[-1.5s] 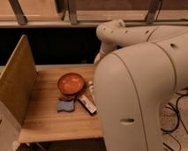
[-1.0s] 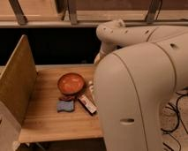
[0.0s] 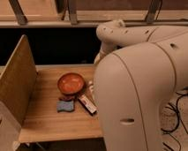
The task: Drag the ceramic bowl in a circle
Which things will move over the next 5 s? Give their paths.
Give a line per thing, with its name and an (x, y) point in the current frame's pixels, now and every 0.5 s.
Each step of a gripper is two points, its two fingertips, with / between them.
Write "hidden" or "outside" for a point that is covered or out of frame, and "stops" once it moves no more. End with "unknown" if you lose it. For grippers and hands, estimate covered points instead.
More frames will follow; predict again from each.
robot's right gripper: (96, 67)/(116, 66) (96, 67)/(116, 66) (84, 73)/(102, 67) (75, 79)/(92, 72) (75, 79)/(92, 71) (67, 88)/(82, 78) (70, 86)/(85, 78) (69, 85)/(85, 80) (71, 81)/(86, 75) (69, 79)/(83, 72) (70, 81)/(83, 76)

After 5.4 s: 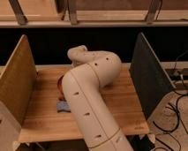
orange ceramic bowl: (71, 84) (67, 84) hidden (71, 79) (64, 80) hidden hidden hidden (70, 78) hidden hidden
robot's right gripper: (75, 80)/(81, 78) (77, 79)/(78, 79) (80, 76)/(81, 75) (81, 73)/(82, 73) (73, 73)/(74, 72) (72, 76)/(73, 76) (82, 77)/(82, 76) (84, 72)/(84, 71) (76, 72)/(77, 72) (71, 77)/(72, 77) (78, 80)/(79, 80)

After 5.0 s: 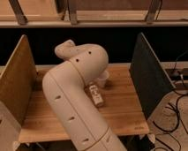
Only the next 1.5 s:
robot's right gripper: (78, 80)/(79, 80) (86, 73)/(87, 72) (83, 72)/(84, 71) (75, 77)/(84, 72)

